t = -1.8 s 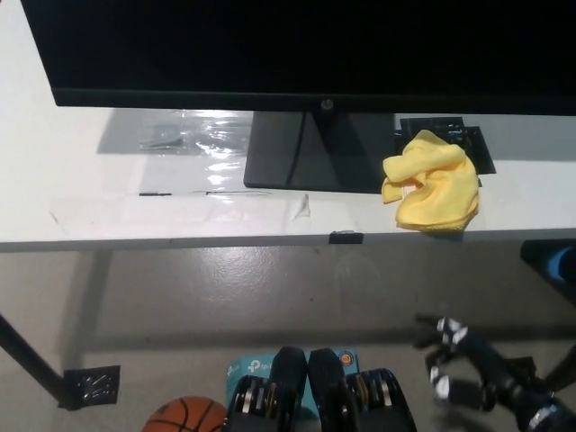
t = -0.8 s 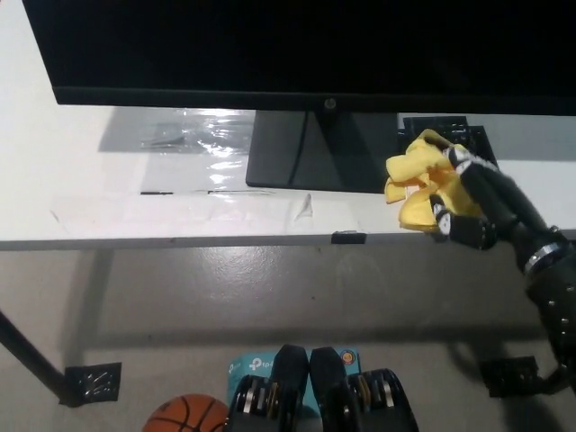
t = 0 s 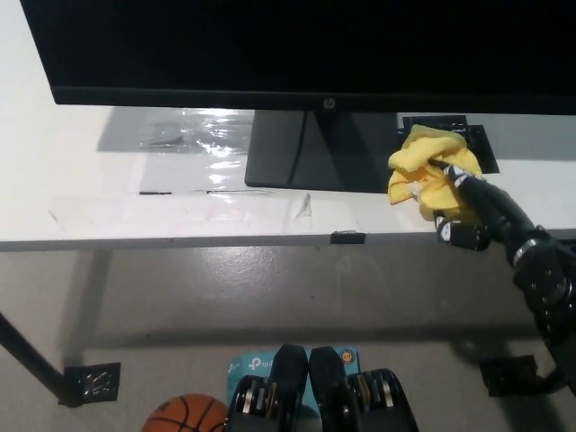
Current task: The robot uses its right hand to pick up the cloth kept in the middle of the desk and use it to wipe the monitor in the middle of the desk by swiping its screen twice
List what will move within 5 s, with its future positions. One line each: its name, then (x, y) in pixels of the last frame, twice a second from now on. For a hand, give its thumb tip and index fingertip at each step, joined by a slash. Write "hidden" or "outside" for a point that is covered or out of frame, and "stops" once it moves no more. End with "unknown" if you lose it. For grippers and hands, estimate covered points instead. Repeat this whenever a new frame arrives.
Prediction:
yellow cloth: (436, 173) (435, 173) (435, 174) (437, 177) (439, 183) (440, 187) (447, 176) (452, 86) (449, 21) (463, 34) (467, 55)
right robot hand: (436, 211)/(428, 162) (433, 214)/(420, 167) (430, 216)/(414, 171) (439, 206)/(423, 173) (443, 201)/(435, 182) (452, 189)/(444, 185) (478, 148)/(462, 153) outside outside outside outside

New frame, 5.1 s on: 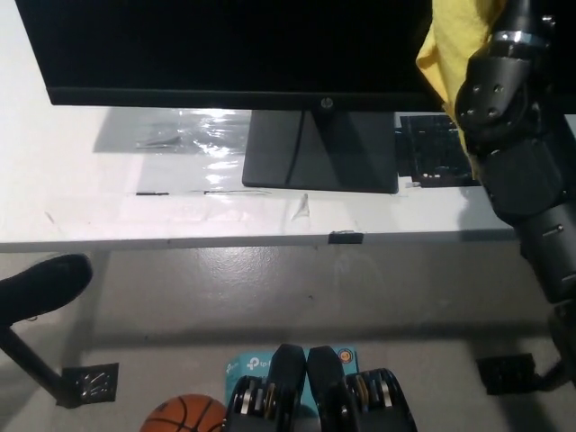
yellow cloth: (466, 58) (397, 50) (329, 54) (304, 59) (330, 56) (399, 67) (492, 72) (509, 70) (457, 69) (360, 78) (285, 92)
black computer monitor: (313, 61) (313, 61) (313, 61) (313, 61) (316, 61) (323, 60) (323, 59) (313, 60) (300, 61) (302, 60) (313, 59)

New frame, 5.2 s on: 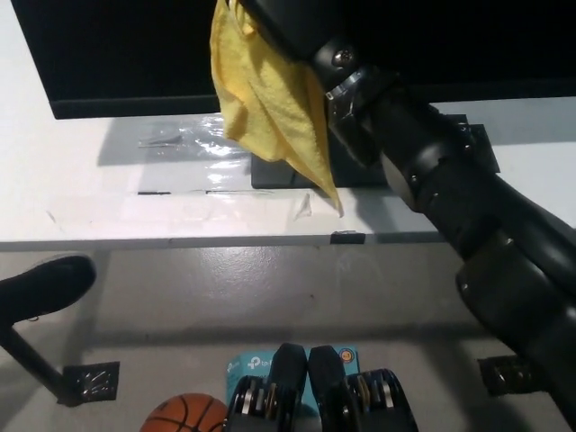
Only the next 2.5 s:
yellow cloth: (271, 95) (327, 96) (402, 172) (432, 204) (433, 204) (409, 212)
right robot hand: outside (308, 20)/(296, 16) (412, 132)/(401, 125) (467, 184)/(457, 174) (468, 177)/(458, 149) (445, 187)/(427, 128)

